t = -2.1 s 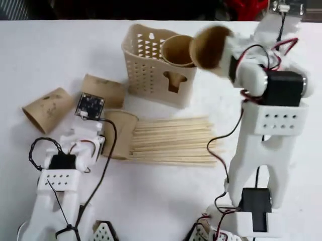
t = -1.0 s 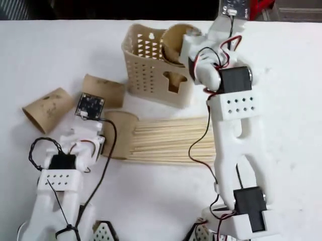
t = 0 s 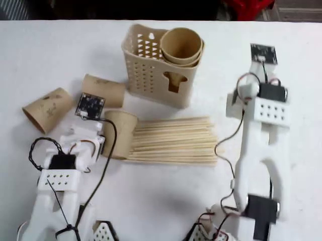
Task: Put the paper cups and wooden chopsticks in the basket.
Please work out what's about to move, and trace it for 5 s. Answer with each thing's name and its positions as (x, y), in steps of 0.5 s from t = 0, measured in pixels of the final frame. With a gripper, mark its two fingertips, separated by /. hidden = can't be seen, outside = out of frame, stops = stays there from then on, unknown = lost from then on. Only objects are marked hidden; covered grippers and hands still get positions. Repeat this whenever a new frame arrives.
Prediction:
brown paper cup: (48, 110) (48, 110) (48, 110) (47, 107) (54, 98) hidden (79, 25) (171, 26) (176, 36) (180, 46) (180, 47)
brown paper cup: (119, 135) (98, 135) stops
left gripper: (92, 118)/(98, 120) (48, 104)/(58, 105) (24, 120)/(37, 117) (33, 111)/(49, 104) (53, 94)/(62, 90) (53, 60)/(60, 59) (88, 32)/(94, 32) (177, 36)/(183, 39) (179, 41)/(187, 45) (181, 46)/(190, 51) (141, 58)/(153, 62)
right gripper: (241, 88)/(252, 89) (226, 130)/(235, 127) (209, 146)/(215, 144) stops

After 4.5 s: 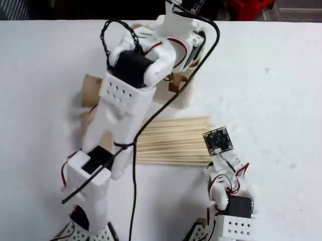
brown paper cup: (103, 92) (103, 92) (103, 92) (103, 92) (102, 92) (93, 90) (78, 89) (74, 90) (68, 89) (40, 96) (37, 99)
left gripper: (181, 46)/(190, 51) (141, 58)/(153, 62) (101, 71)/(115, 72) (71, 81)/(87, 81) (77, 86)/(91, 84) (70, 90)/(81, 88) (53, 90)/(63, 88) (50, 83)/(60, 81) (42, 83)/(52, 80) (6, 95)/(16, 92) (24, 84)/(38, 79)

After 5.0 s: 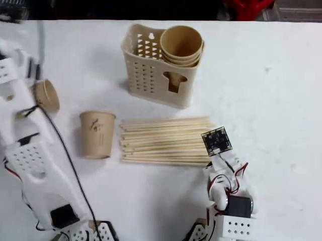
brown paper cup: (37, 99) (37, 99) (30, 97) (15, 98) (6, 105) (5, 104) (3, 96) (13, 83) (71, 47) (151, 49) (185, 46)
left gripper: (24, 84)/(38, 79) (33, 96)/(46, 89) (31, 104)/(43, 98) (21, 106)/(32, 103) outside (1, 113)/(10, 107) (0, 103)/(5, 100) outside (54, 52)/(61, 51) (130, 51)/(138, 53) (164, 47)/(171, 50)

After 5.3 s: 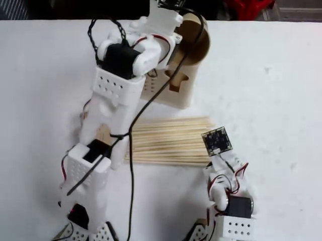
brown paper cup: (187, 42) (173, 45) (173, 45) (177, 45) (180, 45) (182, 44) (180, 42) (180, 46) (180, 49) stops
left gripper: (166, 44)/(173, 47) (152, 48)/(159, 50) (152, 48)/(159, 50) (155, 48)/(162, 51) (157, 48)/(165, 51) (159, 46)/(167, 49) (159, 42)/(167, 46) (160, 46)/(168, 50) (160, 50)/(170, 54) (91, 47)/(108, 51) (90, 113)/(103, 108)

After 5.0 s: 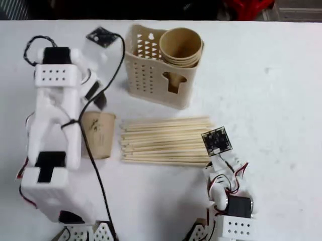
brown paper cup: (98, 135) (96, 136) (90, 143) (114, 102) (139, 61) (164, 20) (171, 34) hidden hidden (181, 46) (181, 46)
left gripper: (90, 113)/(103, 108) (94, 124)/(105, 119) (93, 134)/(100, 132) (117, 100)/(123, 100) (141, 67)/(147, 69) (165, 33)/(171, 37) (175, 46)/(181, 50) (184, 48)/(193, 54) (124, 68)/(136, 71) (78, 89)/(92, 89) (85, 110)/(97, 109)
right gripper: (208, 147)/(214, 145) (208, 147)/(214, 145) (208, 147)/(214, 145) (208, 147)/(214, 145) (208, 147)/(214, 145) (208, 147)/(214, 145) (208, 147)/(214, 145) (208, 147)/(214, 145) (217, 143)/(233, 138) (225, 125)/(249, 120) (221, 62)/(242, 63)

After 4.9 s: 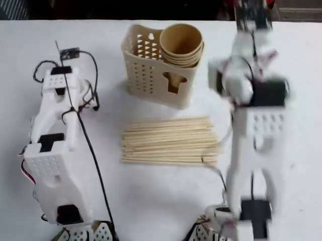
brown paper cup: (180, 53) (180, 53) (181, 52) (181, 53) (184, 58) (189, 67) (181, 69) (175, 70) (175, 67) (174, 60) (174, 59)
brown paper cup: (180, 51) (180, 51) (182, 50) (182, 51) (184, 57) (189, 66) (182, 67) (175, 68) (175, 65) (174, 58) (174, 57)
brown paper cup: (180, 49) (180, 49) (182, 48) (182, 49) (184, 55) (190, 64) (182, 65) (175, 66) (175, 63) (174, 56) (174, 55)
brown paper cup: (181, 46) (181, 46) (182, 45) (182, 46) (185, 52) (191, 62) (182, 63) (175, 64) (175, 61) (174, 53) (174, 52)
brown paper cup: (179, 58) (179, 58) (180, 57) (180, 58) (182, 63) (187, 71) (180, 73) (175, 74) (175, 71) (174, 65) (174, 64)
beige plastic basket: (162, 66) (162, 66) (163, 65) (163, 65) (165, 66) (168, 68) (162, 72) (156, 76) (156, 76) (156, 73) (156, 72)
left gripper: (85, 109)/(97, 109) (87, 110)/(98, 110) (87, 110)/(98, 110) (87, 110)/(98, 110) (87, 110)/(98, 110) (87, 110)/(98, 110) (87, 110)/(98, 110) (87, 110)/(98, 110) (87, 110)/(98, 110) (95, 111)/(106, 113) (118, 115)/(125, 121)
right gripper: (227, 68)/(249, 68) (195, 41)/(215, 42) (191, 50)/(205, 52) (193, 53)/(204, 54) (197, 58)/(207, 57) (202, 64)/(211, 61) (194, 65)/(202, 61) (187, 66)/(195, 60) (184, 64)/(193, 57) (184, 71)/(196, 65) (198, 98)/(209, 93)

